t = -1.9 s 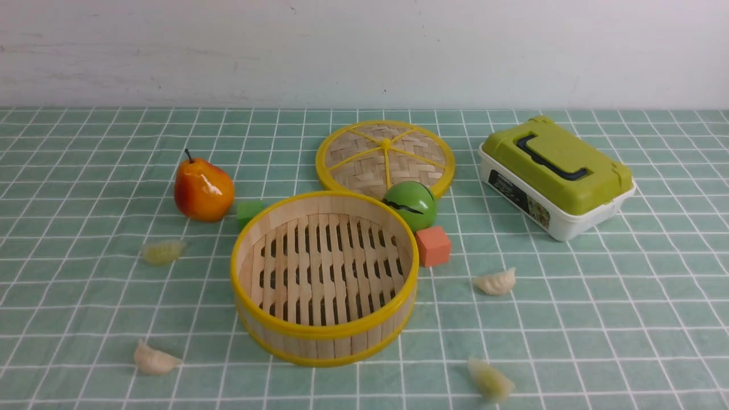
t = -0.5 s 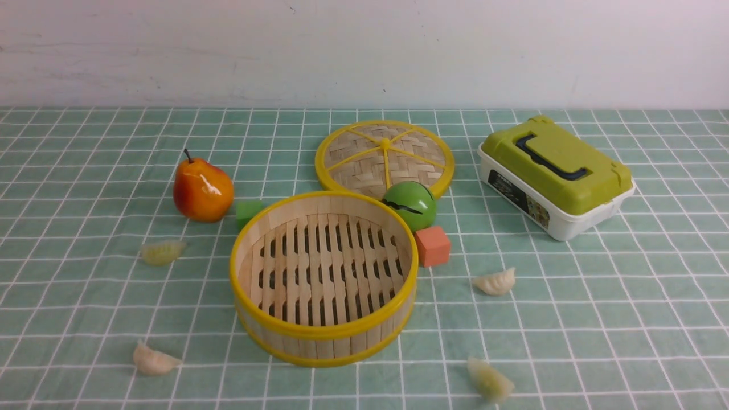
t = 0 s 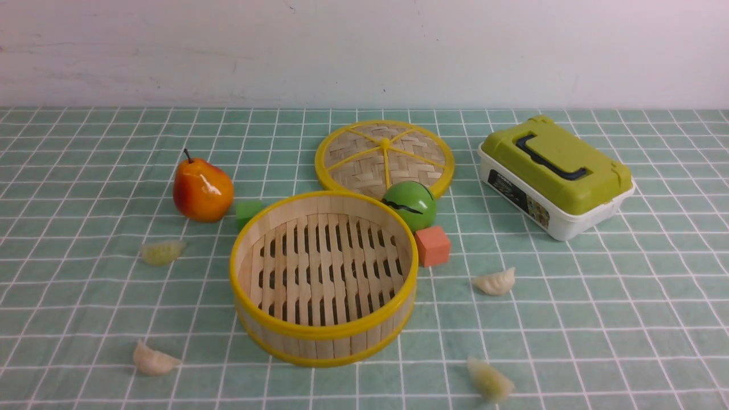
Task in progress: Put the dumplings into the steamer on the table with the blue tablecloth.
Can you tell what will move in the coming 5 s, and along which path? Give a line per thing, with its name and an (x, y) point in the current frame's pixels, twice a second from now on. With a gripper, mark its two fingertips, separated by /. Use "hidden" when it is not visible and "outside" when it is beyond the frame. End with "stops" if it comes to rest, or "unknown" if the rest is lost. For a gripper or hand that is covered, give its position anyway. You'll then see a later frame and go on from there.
pale green dumpling: (163, 252) (163, 252) (163, 252) (163, 252) (159, 250) (148, 251) (138, 252) (134, 254) (145, 214) (204, 217) (274, 234)
robot's left gripper: outside outside (105, 202)/(105, 201) (170, 233)/(182, 236) (155, 236)/(183, 253) (148, 242)/(168, 249) (150, 224)/(155, 224) (123, 238)/(152, 238) (133, 223)/(151, 222) (297, 201)/(313, 197) (301, 240)/(326, 230)
robot's right gripper: outside outside outside (647, 365)/(648, 364) (640, 364)/(641, 363) (636, 361)/(639, 360) (632, 360)/(634, 359) (630, 360)/(634, 359) stops

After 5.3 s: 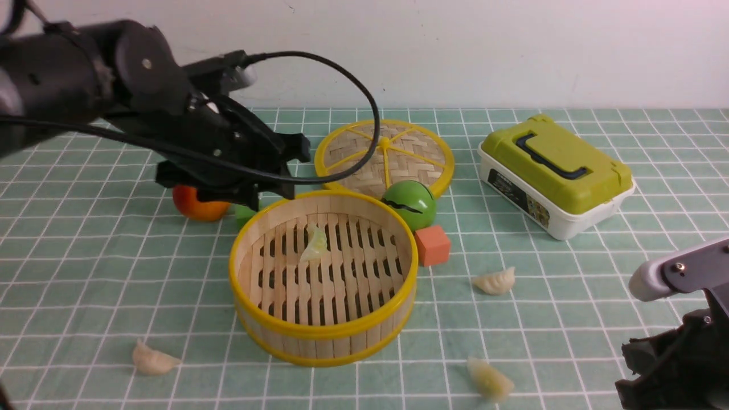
white dumpling: (155, 360) (154, 361) (153, 363) (151, 360) (151, 360) (153, 346) (253, 291) (348, 239) (352, 240) (354, 240) hidden
pale green dumpling: (490, 379) (490, 379) (490, 379) (490, 379) (490, 379) (490, 379) (490, 379) (490, 379) (490, 381) (490, 383) (410, 341)
robot's left gripper: (263, 199)/(296, 192) (142, 360)/(174, 344) (115, 374)/(160, 349) (147, 306)/(147, 306) (129, 351)/(158, 341) (143, 350)/(163, 344) (325, 218)/(343, 219) (344, 235)/(363, 240) (324, 90)/(346, 95) (119, 131)/(126, 132) outside
robot's right gripper: (626, 356)/(633, 353) (625, 356)/(633, 353) (620, 357)/(629, 354) (619, 357)/(629, 354) (619, 358)/(629, 354) (619, 358)/(629, 354) (612, 369)/(624, 365) (606, 369)/(622, 365) (535, 302)/(578, 297) (461, 376)/(498, 360) (475, 370)/(493, 358)

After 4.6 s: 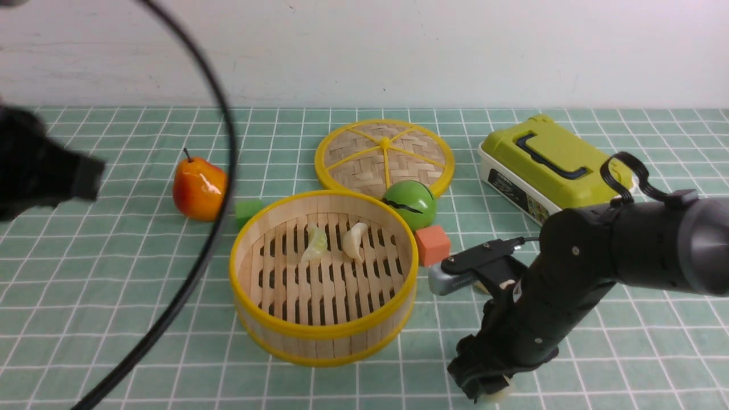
pale green dumpling: (490, 384) (390, 331) (312, 288) (318, 285) stops
white dumpling: (496, 281) (496, 281) (496, 281) (496, 281) (496, 281) (490, 275) (488, 285) (491, 296) (502, 299) (452, 230) (395, 267)
robot's left gripper: (58, 169)/(66, 170) outside outside outside outside outside outside outside stops
robot's right gripper: (464, 390)/(497, 371) (449, 324)/(468, 314) (297, 291)/(316, 282) (296, 278)/(335, 266) (453, 210)/(504, 206) (467, 248)/(507, 267) (478, 273)/(502, 279) (480, 279)/(518, 283) (484, 295)/(500, 296) (444, 223)/(460, 220) (343, 283)/(357, 275)

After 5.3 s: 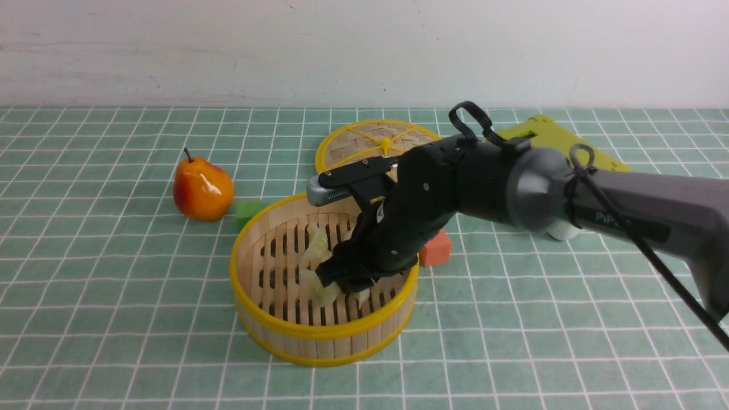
robot's right gripper: (340, 285)/(365, 273) (455, 97)/(481, 86) outside (715, 388)/(715, 388) outside outside outside stops

